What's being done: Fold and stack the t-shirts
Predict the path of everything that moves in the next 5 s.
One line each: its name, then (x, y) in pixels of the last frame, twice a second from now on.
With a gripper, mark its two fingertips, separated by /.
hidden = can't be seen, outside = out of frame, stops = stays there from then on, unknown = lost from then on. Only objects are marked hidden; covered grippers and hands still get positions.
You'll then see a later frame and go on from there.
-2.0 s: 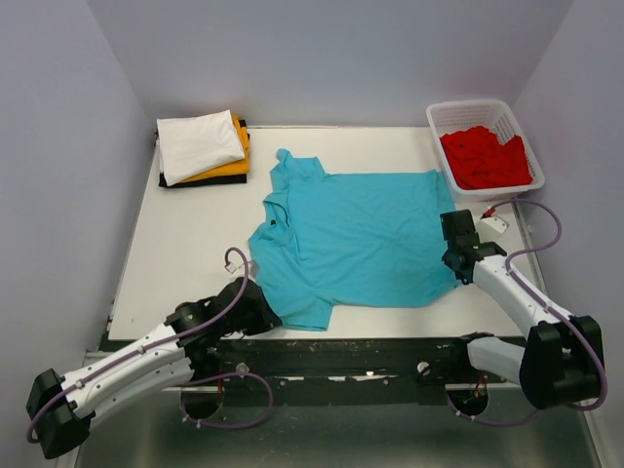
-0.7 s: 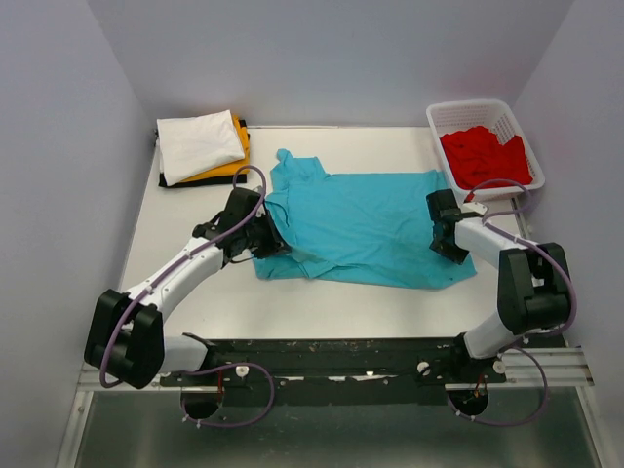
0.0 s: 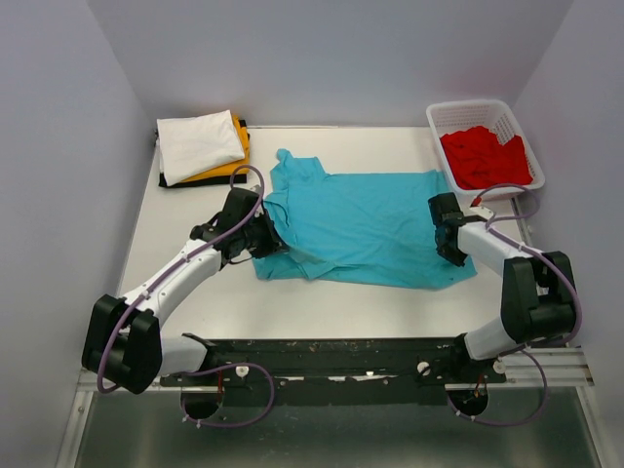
turquoise t-shirt: (359, 225) (359, 225) (359, 221) (359, 216) (360, 213) (357, 225) (354, 237) (353, 256) (350, 269) stops
robot's left gripper: (287, 248)/(287, 247) (286, 248)/(286, 248) (282, 220)/(283, 220) (282, 200)/(282, 200) (261, 213)/(290, 201) (277, 243)/(304, 232) (266, 274)/(293, 262) (263, 310)/(291, 297) (260, 295)/(287, 283) (258, 305)/(282, 287) (257, 305)/(280, 287)
robot's right gripper: (454, 258)/(459, 261) (463, 249)/(463, 249) (477, 229)/(478, 229) (476, 231)/(476, 231) (454, 216)/(481, 237) (398, 227)/(424, 241) (403, 247)/(429, 263) (405, 269)/(431, 286) (333, 279)/(356, 260) (307, 301)/(308, 274) (301, 296)/(299, 278)

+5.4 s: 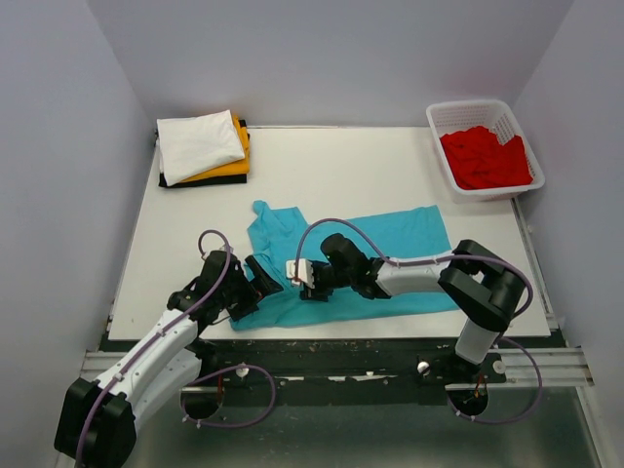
robot's left gripper: (257, 305)/(280, 287) (256, 306)/(280, 287) (256, 306)/(280, 287) (256, 306)/(280, 287) (254, 305)/(279, 287) (255, 231)/(284, 217) (243, 199)/(266, 182) (252, 183)/(274, 169) (247, 205)/(272, 192) (261, 217)/(282, 197) (271, 212)/(279, 206)
robot's right gripper: (299, 297)/(297, 280) (297, 289)/(296, 287) (301, 275)/(301, 274) (314, 258)/(316, 255) (326, 236)/(356, 223) (357, 212)/(391, 214) (362, 218)/(396, 220) (369, 210)/(404, 213) (366, 215)/(401, 216) (361, 221)/(395, 222) (362, 222)/(395, 224)

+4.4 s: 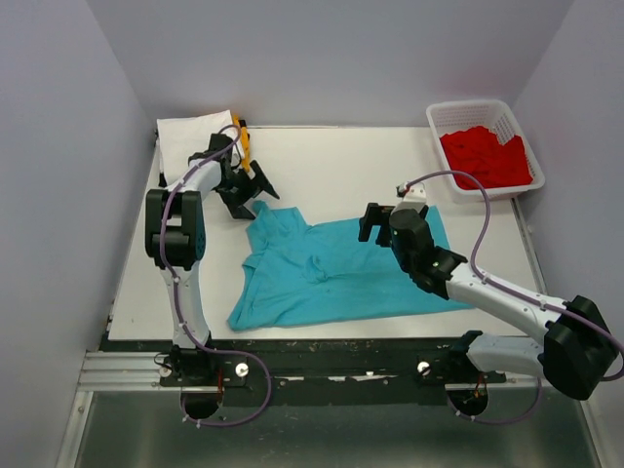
robot's left gripper: (256, 217)/(278, 197) (270, 215)/(284, 202) (273, 209)/(273, 209) (275, 212)/(276, 212) (279, 209)/(279, 209) (278, 211)/(279, 211) (279, 209)/(279, 209) (289, 227)/(289, 227) (286, 255)/(286, 255) (265, 252)/(265, 252) (260, 253)/(260, 253)
robot's right gripper: (361, 219)/(395, 220) (362, 222)/(395, 223) (367, 223)/(400, 225) (400, 199)/(432, 212) (409, 194)/(435, 206) (421, 204)/(432, 211) (431, 214)/(431, 214) (430, 220)/(430, 220) (437, 230)/(437, 231) (448, 235)/(448, 235) (450, 235)/(451, 235)

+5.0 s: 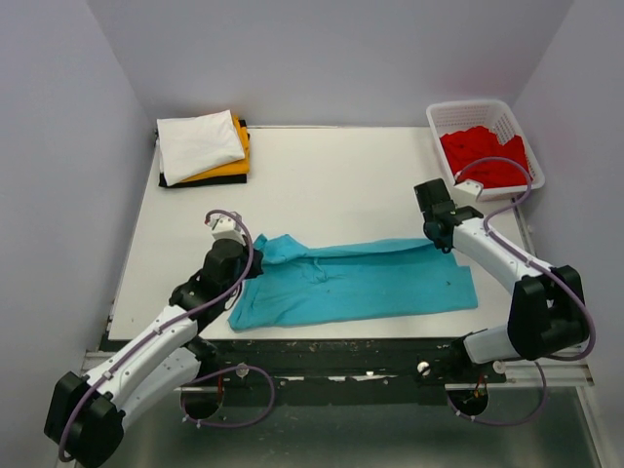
robot's left gripper: (260, 253)/(260, 253) (244, 292)/(270, 281) (261, 248)/(292, 239) (284, 247)/(313, 241) (294, 281)/(320, 277) (273, 279)/(300, 279) (231, 283)/(257, 266) (229, 284)/(255, 265) (229, 283)/(255, 265) (231, 283)/(257, 265) (274, 283)/(299, 273)
robot's right gripper: (450, 235)/(451, 235) (446, 248)/(470, 262) (383, 232)/(410, 238) (352, 245)/(376, 244) (344, 251)/(368, 248) (312, 252)/(332, 239) (275, 272)/(282, 247) (276, 268)/(277, 263) (281, 282)/(281, 281) (289, 319)/(299, 291) (353, 235)/(385, 237)

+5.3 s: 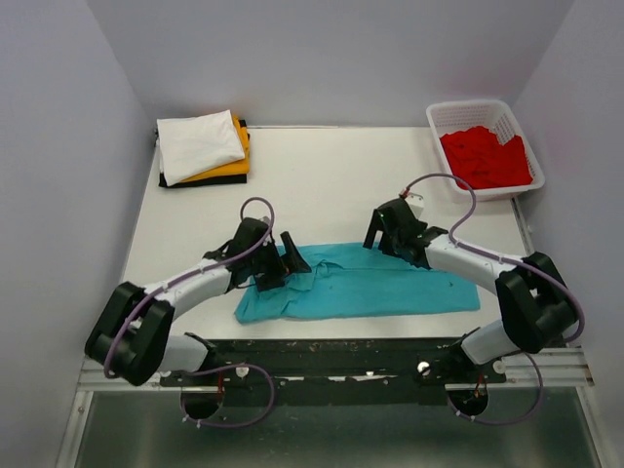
turquoise t-shirt: (357, 283) (344, 270) (331, 274) (334, 271) (343, 257) (353, 244) (362, 232) stops
robot's left gripper: (283, 281)/(309, 268) (293, 210)/(320, 197) (294, 216)/(321, 204) (250, 200)/(281, 186) (228, 276)/(252, 256) (248, 267)/(273, 253) (284, 259)/(311, 254) (313, 304)/(338, 304) (336, 318)/(345, 317) (340, 315)/(340, 315) (322, 329)/(322, 329)
robot's right gripper: (368, 241)/(399, 249) (351, 260)/(379, 266) (319, 296)/(348, 295) (293, 247)/(322, 235) (263, 231)/(288, 220) (318, 163)/(343, 171) (350, 149)/(374, 161) (380, 209)/(409, 220) (392, 269)/(419, 282) (396, 292)/(411, 299) (392, 322)/(393, 322)

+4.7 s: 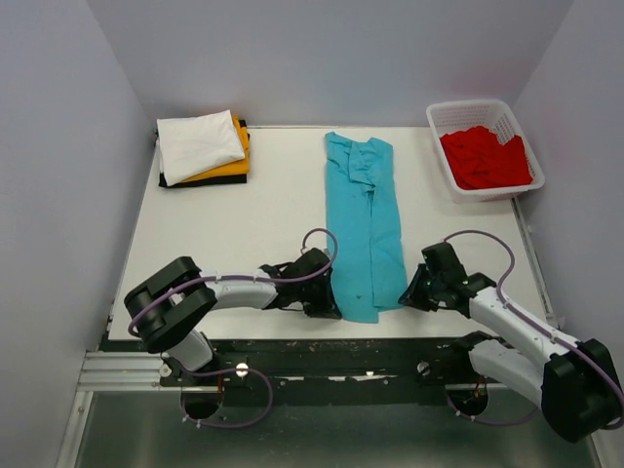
turquoise t-shirt: (365, 229) (363, 236) (363, 226) (363, 211) (363, 204) (363, 203) (363, 203) (363, 203) (363, 203) (357, 224) (345, 263)
robot's left gripper: (339, 315)/(339, 315) (322, 333)/(322, 333) (340, 277)/(340, 277) (337, 222)/(338, 222) (337, 200)/(337, 200) (318, 202)/(346, 195) (302, 239)/(330, 233) (321, 254)/(337, 249) (332, 247)/(333, 247) (326, 260)/(327, 260) (320, 325)/(320, 325)
robot's right gripper: (400, 301)/(403, 302) (390, 324)/(391, 324) (386, 280)/(387, 281) (395, 227)/(395, 227) (397, 202)/(398, 203) (381, 189)/(406, 203) (384, 227)/(409, 240) (388, 242)/(407, 255) (392, 247)/(401, 254) (388, 267)/(388, 267) (380, 314)/(380, 314)

